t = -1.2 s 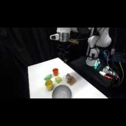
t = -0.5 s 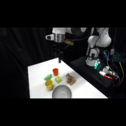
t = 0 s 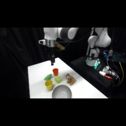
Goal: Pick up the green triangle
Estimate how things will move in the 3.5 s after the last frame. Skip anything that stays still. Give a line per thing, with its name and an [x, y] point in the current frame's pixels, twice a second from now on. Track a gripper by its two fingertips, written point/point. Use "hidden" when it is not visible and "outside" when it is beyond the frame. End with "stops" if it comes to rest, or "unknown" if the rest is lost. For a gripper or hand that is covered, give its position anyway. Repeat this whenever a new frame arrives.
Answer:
green triangular block: [48, 77] [48, 77] [48, 77] [48, 77] [48, 77] [48, 77] [47, 76] [46, 72]
black robot gripper: [52, 65]/[50, 60] [52, 69]/[50, 63] [51, 72]/[49, 67] [50, 76]/[48, 70] [49, 78]/[47, 73] [48, 78]/[46, 75] [47, 76]/[46, 74] [45, 72]/[44, 70]

